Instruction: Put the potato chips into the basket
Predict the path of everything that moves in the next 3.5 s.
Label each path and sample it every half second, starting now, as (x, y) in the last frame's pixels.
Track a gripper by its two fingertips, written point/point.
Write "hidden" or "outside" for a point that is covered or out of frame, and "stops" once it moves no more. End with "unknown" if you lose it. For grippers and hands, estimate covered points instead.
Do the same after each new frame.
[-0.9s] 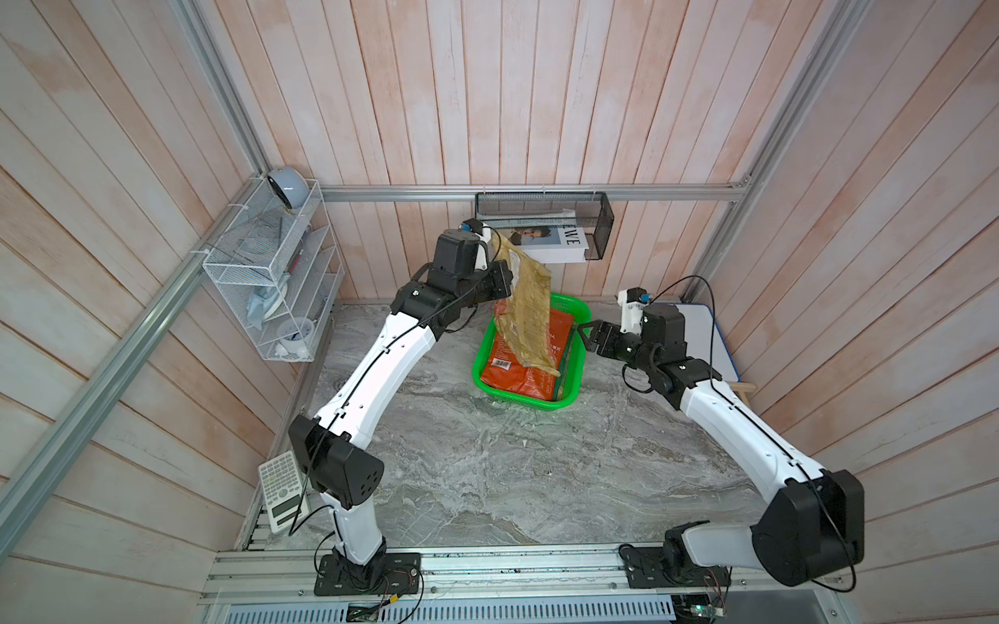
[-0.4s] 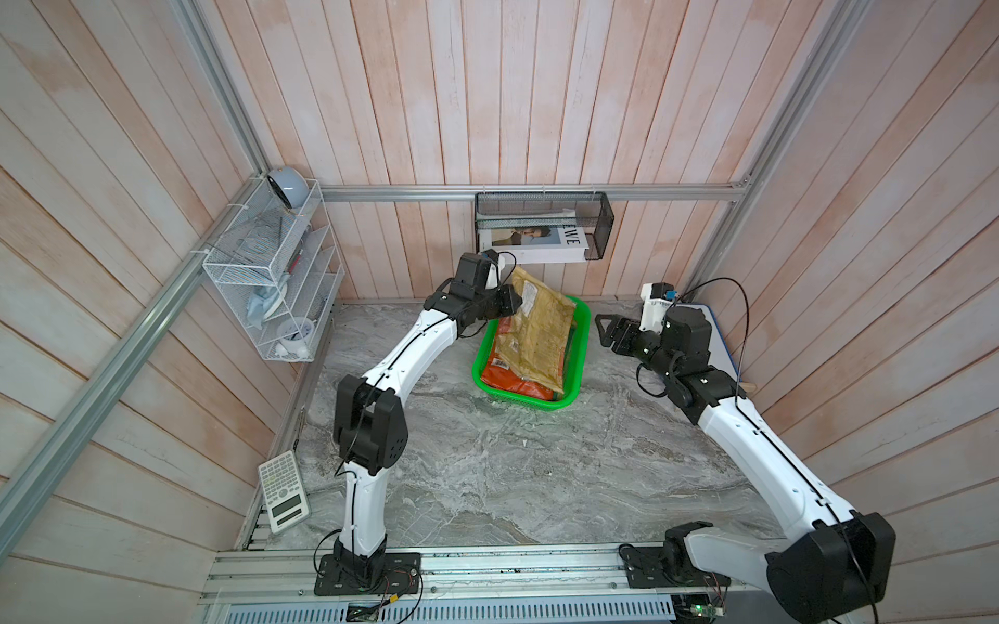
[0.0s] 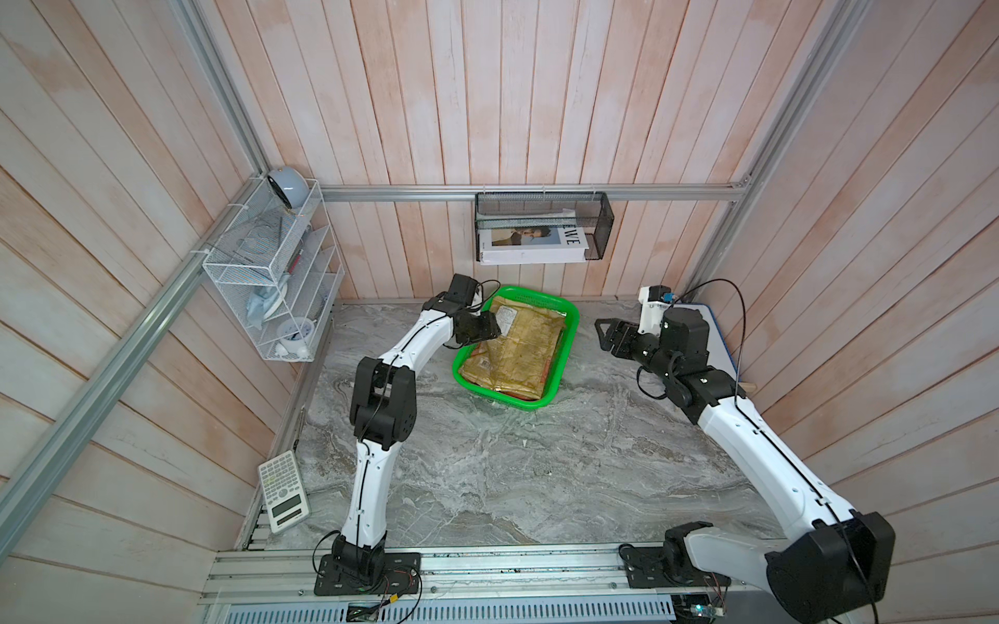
robot's left gripper: (484, 336)/(501, 332) (496, 315)/(515, 313) (490, 331)/(509, 331) (407, 308)/(441, 300) (355, 380)/(390, 371) (357, 387)/(392, 378) (358, 393)/(395, 385) (356, 382)/(393, 373)
robot's right gripper: (596, 322)/(621, 328) (573, 322)/(596, 327) (559, 317)/(583, 322) (632, 333)/(662, 350) (662, 375)/(701, 390) (647, 380)/(685, 389) (646, 381)/(684, 388) (624, 389)/(659, 390)

